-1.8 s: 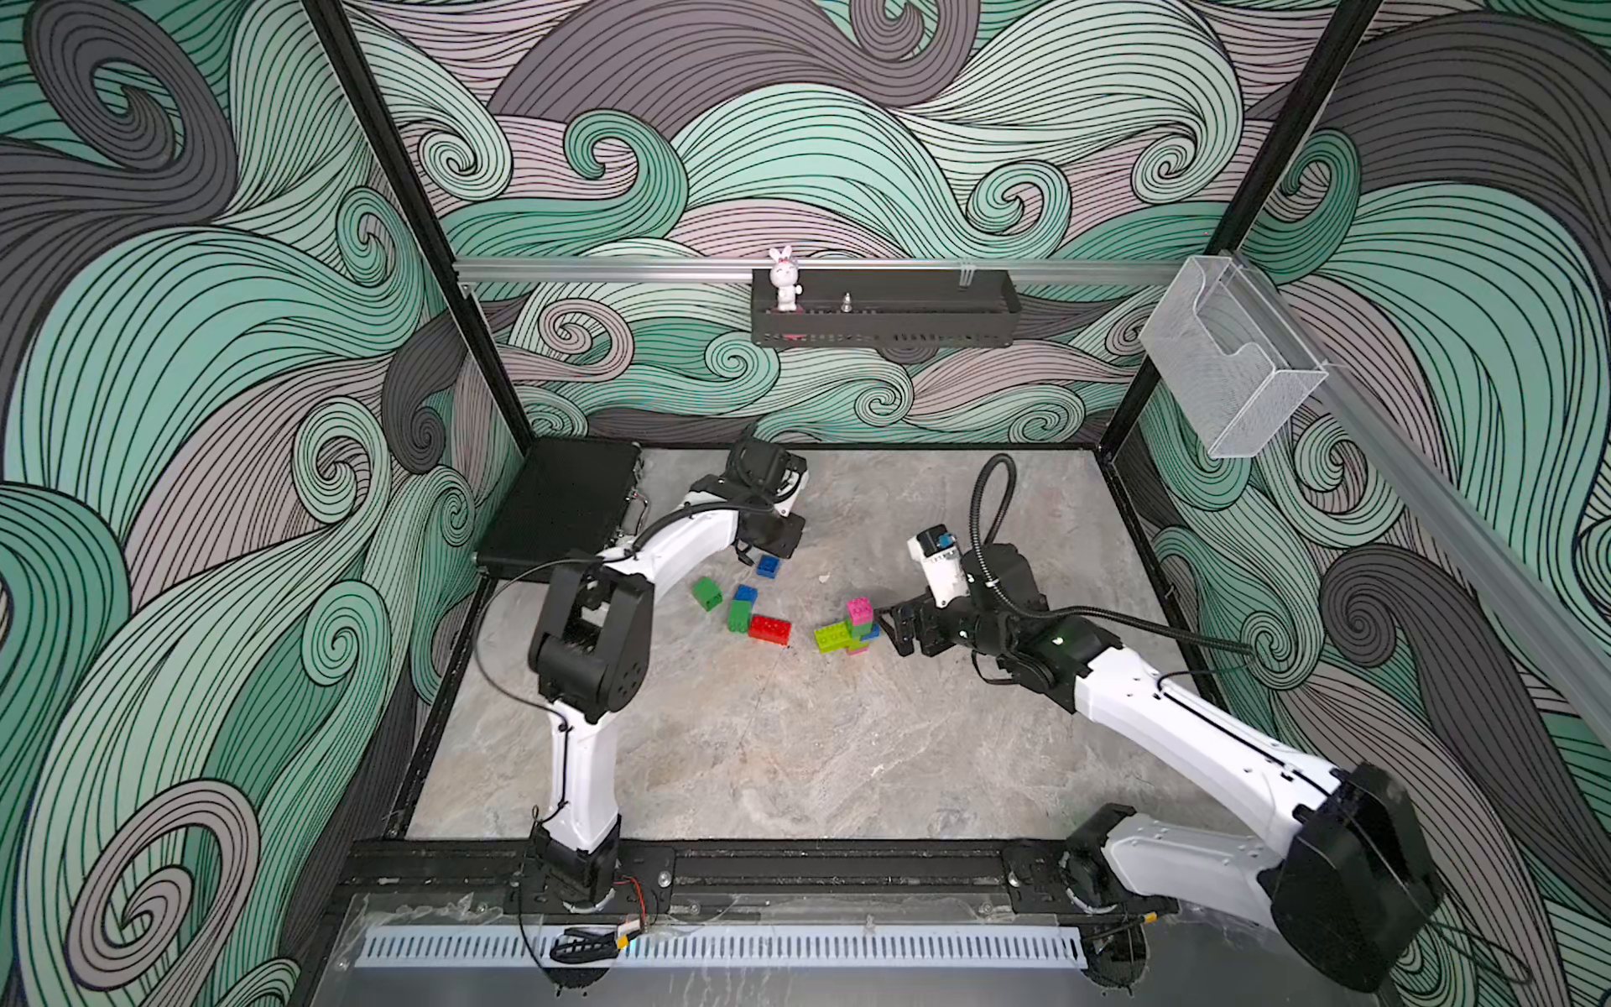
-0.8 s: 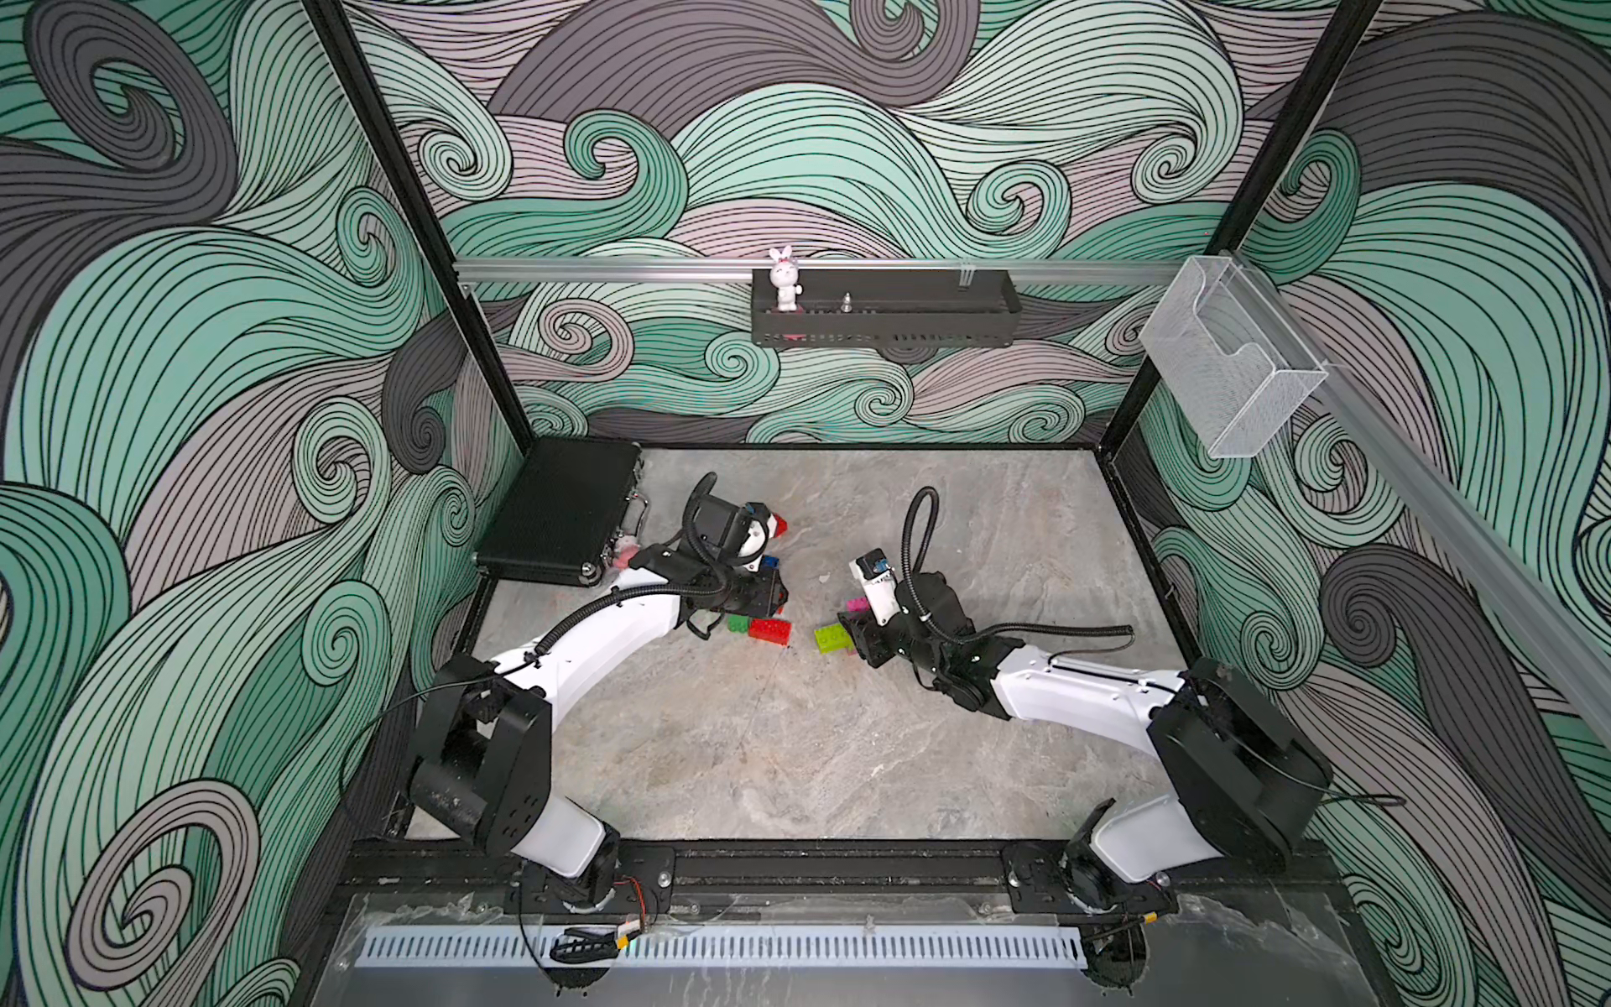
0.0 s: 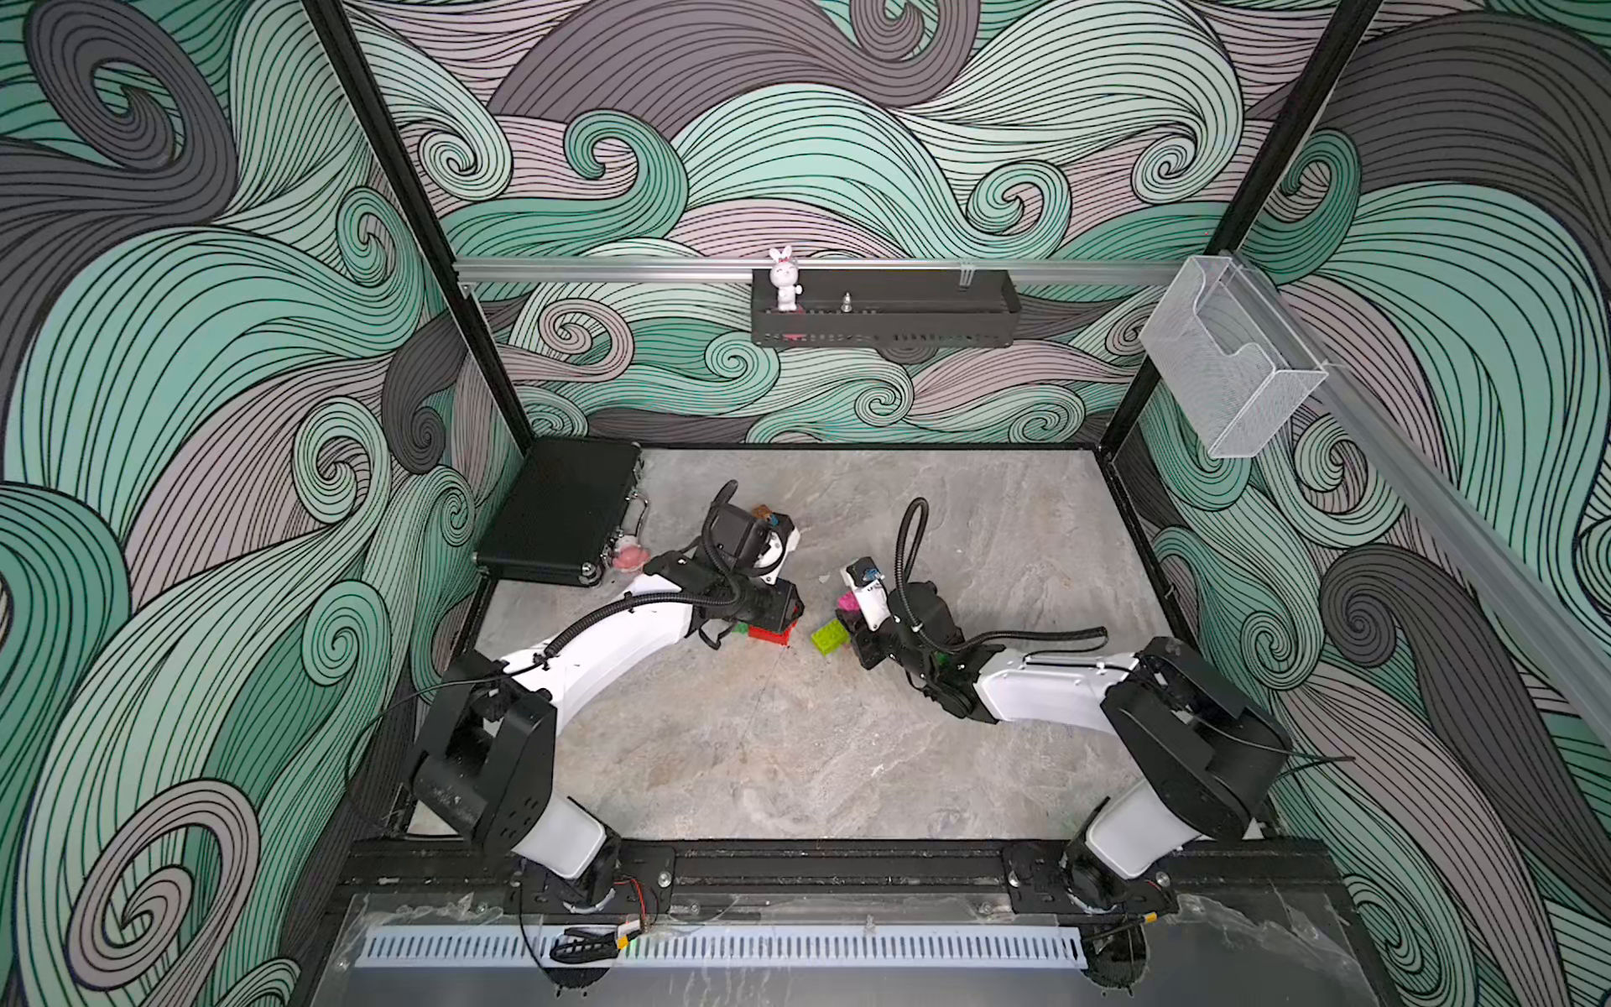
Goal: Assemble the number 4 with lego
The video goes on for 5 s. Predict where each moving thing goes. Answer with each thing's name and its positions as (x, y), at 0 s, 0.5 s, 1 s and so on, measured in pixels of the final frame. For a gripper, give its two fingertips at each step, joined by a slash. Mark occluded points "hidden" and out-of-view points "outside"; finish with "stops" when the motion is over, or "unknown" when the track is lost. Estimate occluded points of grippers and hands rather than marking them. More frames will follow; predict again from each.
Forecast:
small red brick: hidden hidden hidden hidden hidden (773, 690) (773, 688) (775, 685) (787, 630) (807, 615) (819, 616)
robot's left gripper: (785, 605)/(802, 611) (806, 611)/(819, 623) (814, 609)/(827, 623) (796, 630)/(810, 643) (769, 685)/(785, 698) (760, 685)/(787, 708) (767, 675)/(790, 693) (770, 684)/(785, 696) (782, 629)/(798, 639) (805, 612)/(821, 624) (813, 616)/(827, 630)

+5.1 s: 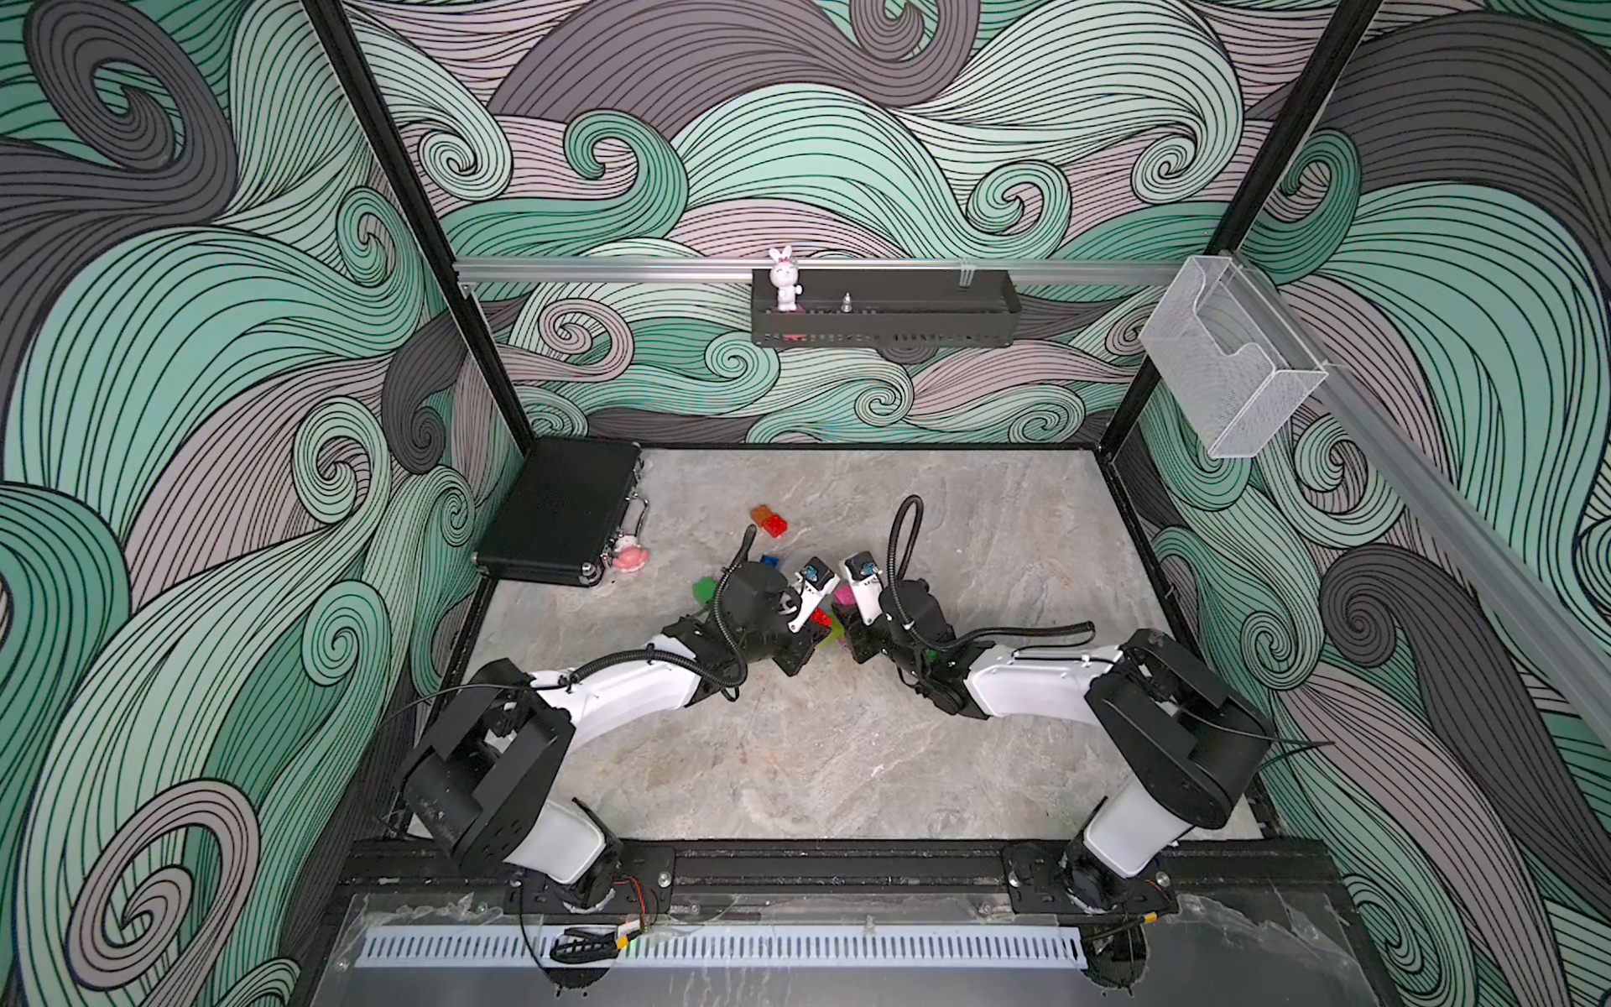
robot's left gripper: (813, 616)/(827, 630) (813, 613)/(826, 627) (820, 615)/(831, 630) (821, 613)/(833, 628) (822, 614)/(833, 628) (824, 613)/(835, 628) (814, 615)/(835, 640) (821, 578)/(822, 579) (832, 606)/(834, 607) stops

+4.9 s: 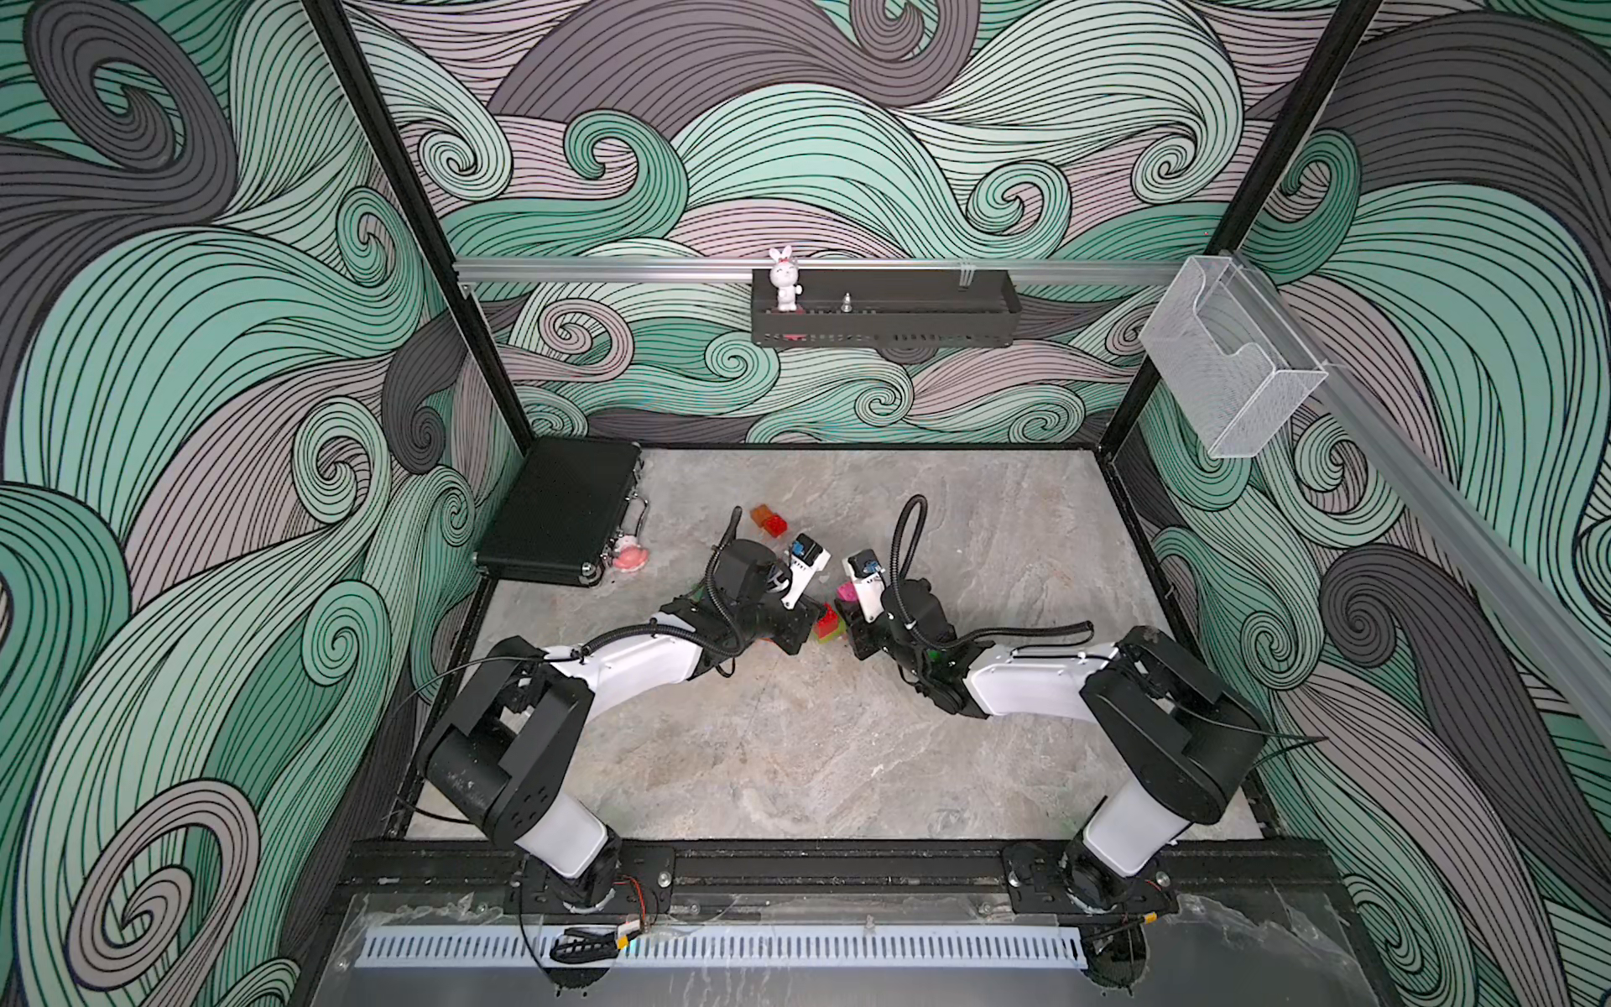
lime, pink, green and blue lego assembly: (841, 617) (841, 617) (841, 617) (841, 617) (842, 620) (843, 624) (845, 626) (848, 627) (848, 617) (866, 562) (884, 553)
small red brick: (826, 619) (826, 617) (823, 617) (823, 619) (823, 622) (823, 627) (825, 629) (828, 629) (828, 621) (850, 559) (866, 546)
robot's left gripper: (824, 613)/(825, 614) (815, 609)/(827, 619) (788, 620)/(820, 646) (797, 629)/(823, 656) (808, 627)/(830, 652) (821, 626)/(838, 649) (825, 627)/(839, 646) (827, 628)/(838, 644) (826, 626)/(838, 641) (845, 571)/(860, 582) (875, 568)/(891, 568)
robot's right gripper: (838, 607)/(854, 597) (838, 607)/(855, 597) (839, 609)/(855, 599) (839, 608)/(856, 599) (839, 610)/(855, 600) (837, 616)/(852, 604) (837, 617)/(854, 605) (843, 632)/(863, 617) (865, 658)/(913, 622) (1006, 597)/(1067, 617) (1003, 601)/(1061, 624)

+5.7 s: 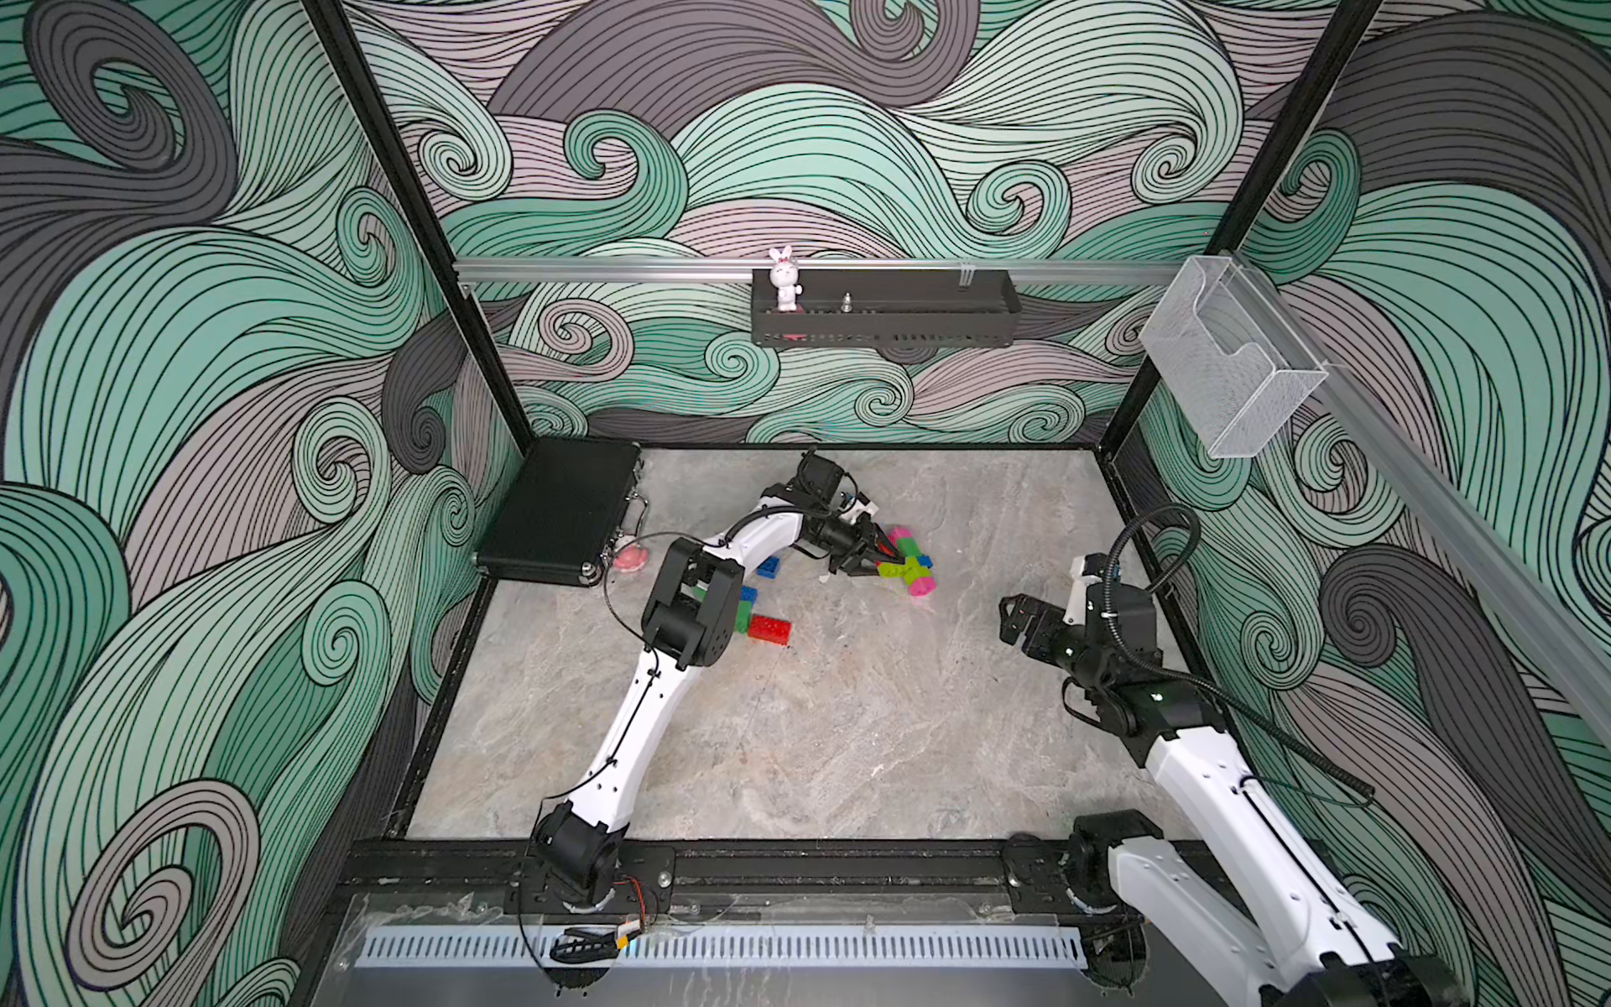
small red brick: hidden hidden hidden hidden hidden hidden (769, 530) (773, 534) (773, 594) (804, 650) (828, 695)
small blue brick: (768, 566) (768, 566) (768, 566) (768, 566) (768, 566) (768, 566) (768, 566) (768, 566) (780, 609) (812, 668) (838, 715)
robot's left gripper: (893, 571)/(904, 562) (886, 568)/(903, 553) (880, 563)/(900, 547) (848, 560)/(882, 546) (755, 519)/(812, 521) (745, 510)/(781, 514) (754, 509)/(778, 510) (757, 514)/(779, 516) (760, 575)/(783, 577) (813, 647)/(837, 652) (788, 635)/(834, 649)
robot's right gripper: (1002, 602)/(1060, 623) (1003, 605)/(1062, 624) (1004, 604)/(1063, 623) (1003, 608)/(1064, 629) (960, 603)/(1010, 619) (947, 598)/(997, 609) (946, 596)/(996, 605) (946, 596)/(994, 604) (940, 595)/(987, 602) (911, 623)/(957, 623) (871, 660)/(914, 649)

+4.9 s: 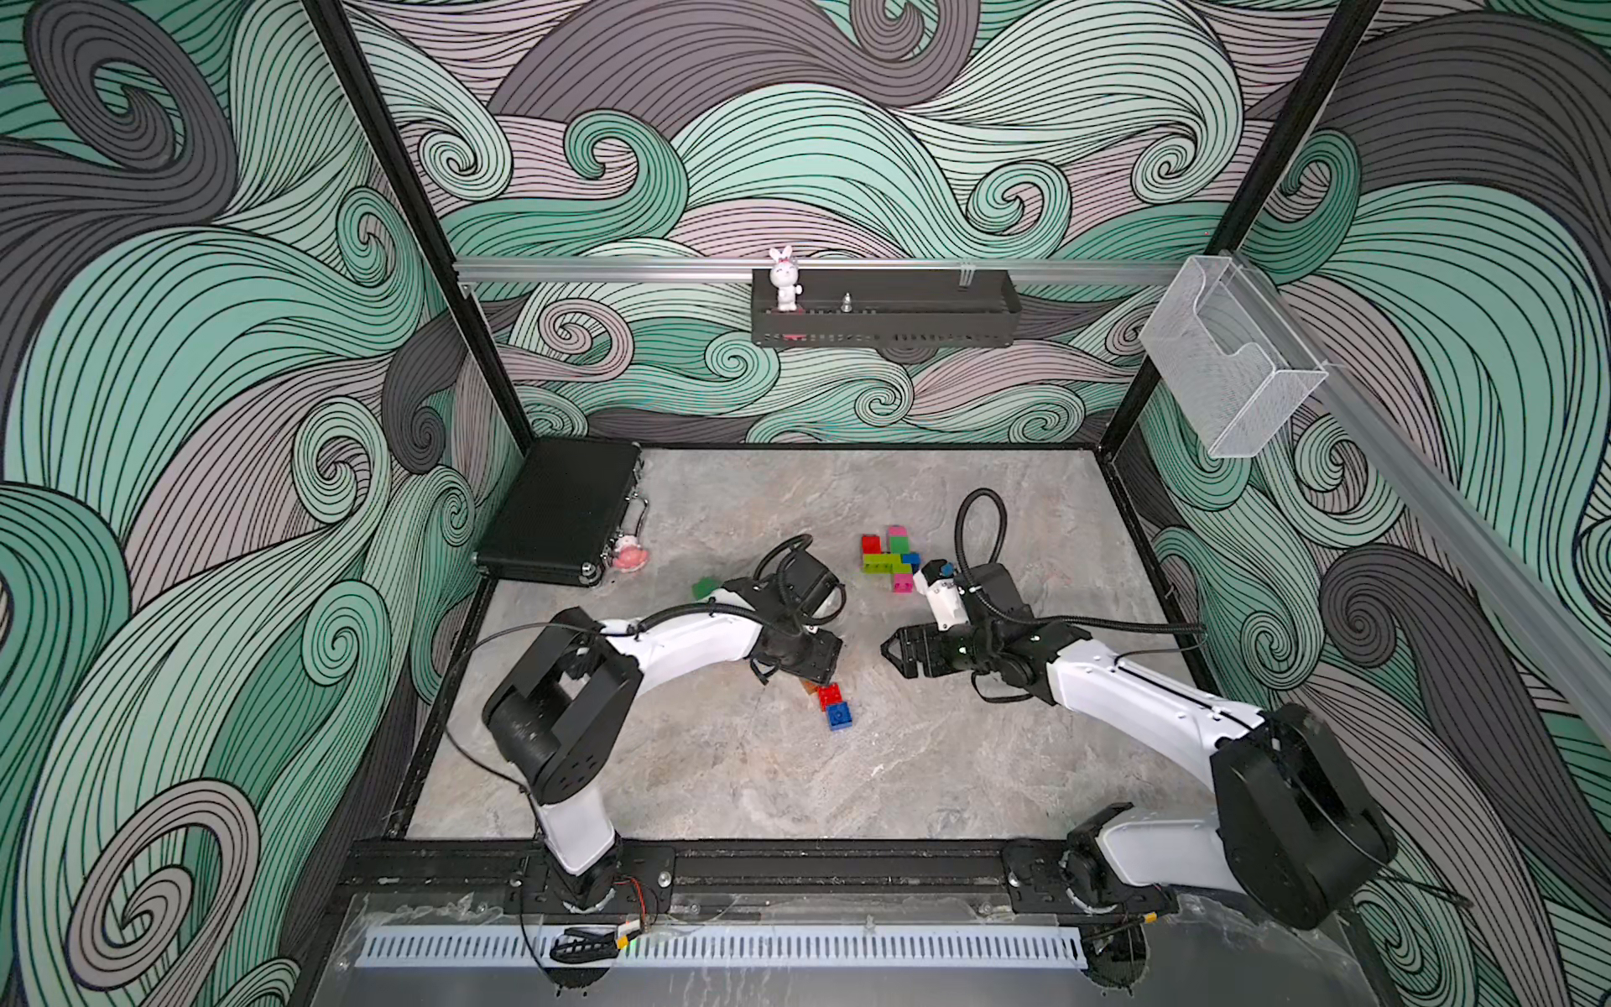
small blue brick: (838, 715) (838, 715) hidden hidden (883, 677) stops
robot's left gripper: (795, 656)/(833, 669) (697, 617)/(761, 615) (660, 615)/(724, 605) (637, 627)/(702, 608) (607, 635)/(671, 608) stops
robot's right gripper: (882, 650)/(926, 641) (832, 714)/(872, 686) (863, 697)/(904, 675) (819, 682)/(854, 656) (800, 680)/(823, 661) (804, 679)/(819, 667) (814, 656)/(831, 646) (830, 683)/(848, 674) stops

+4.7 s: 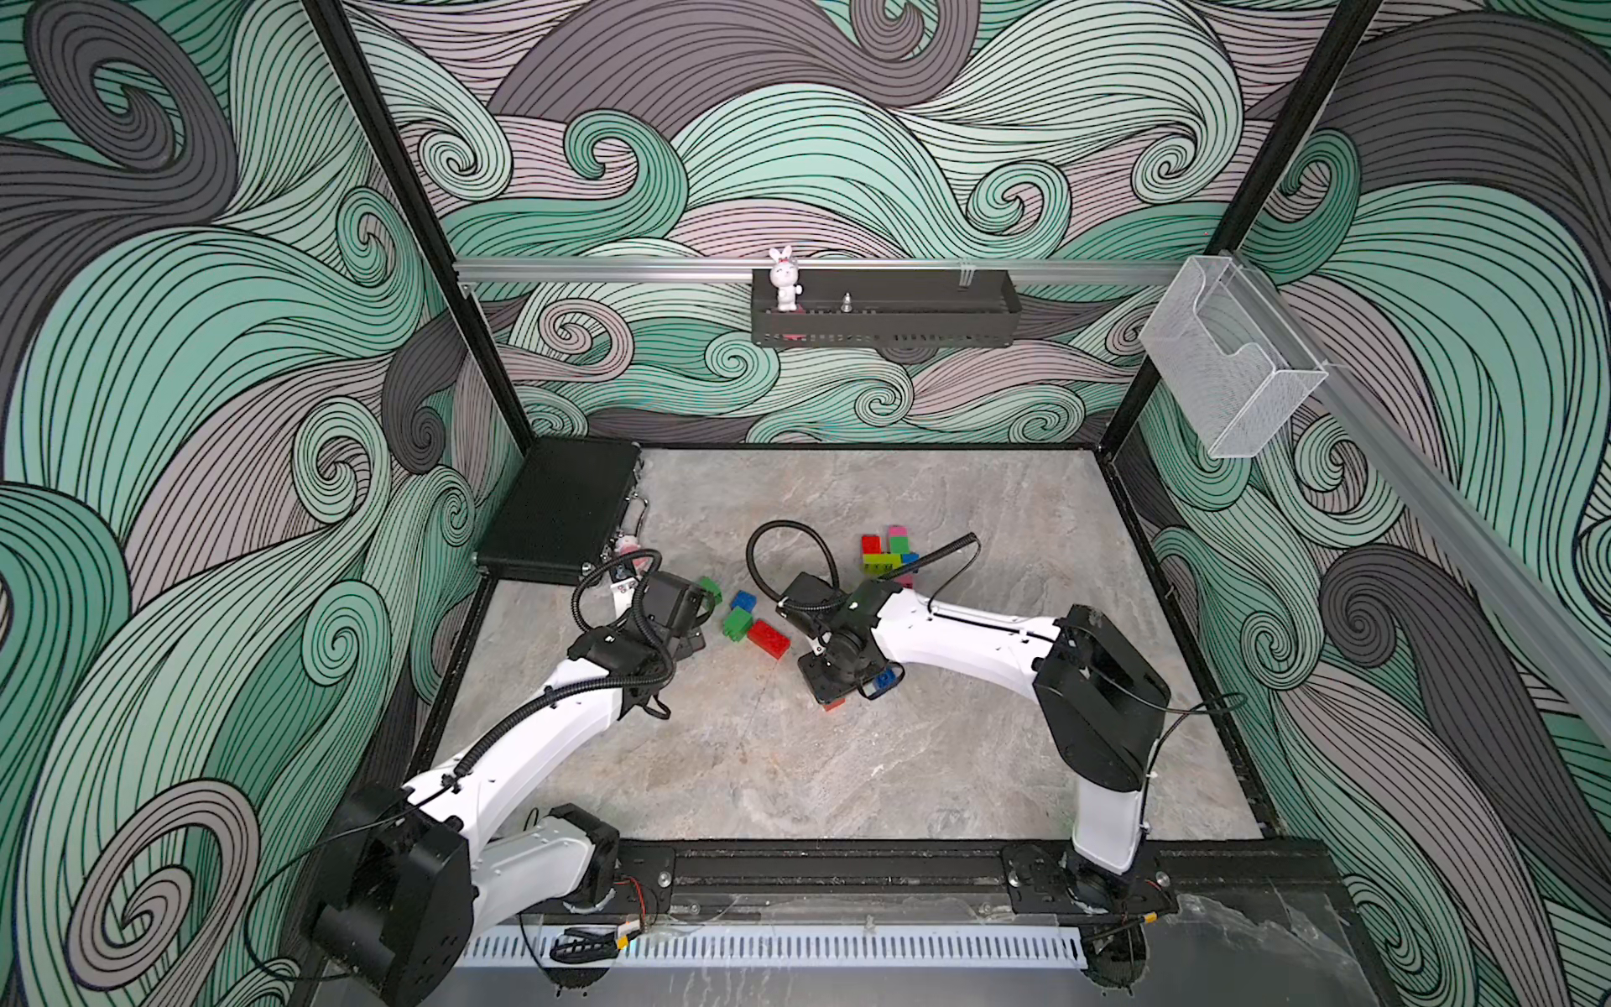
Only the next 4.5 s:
small red brick: (831, 695) (831, 695) (845, 677) (848, 664) hidden hidden hidden hidden hidden hidden
small blue brick: (883, 677) (883, 677) (883, 677) (883, 677) hidden hidden hidden (863, 650) (835, 644) (819, 639)
robot's left gripper: (613, 643)/(677, 620) (616, 640)/(680, 618) (629, 641)/(692, 621) (643, 634)/(707, 616) (656, 630)/(719, 614) (667, 622)/(729, 605) (682, 625)/(742, 609) (796, 610)/(829, 609) (822, 646)/(847, 648) (830, 649)/(839, 648)
robot's right gripper: (823, 690)/(840, 680) (827, 695)/(844, 684) (836, 673)/(854, 665) (832, 645)/(863, 640) (874, 673)/(918, 656) (874, 691)/(901, 676) (877, 683)/(893, 674) (854, 667)/(864, 648) (831, 666)/(838, 643) (812, 657)/(819, 634)

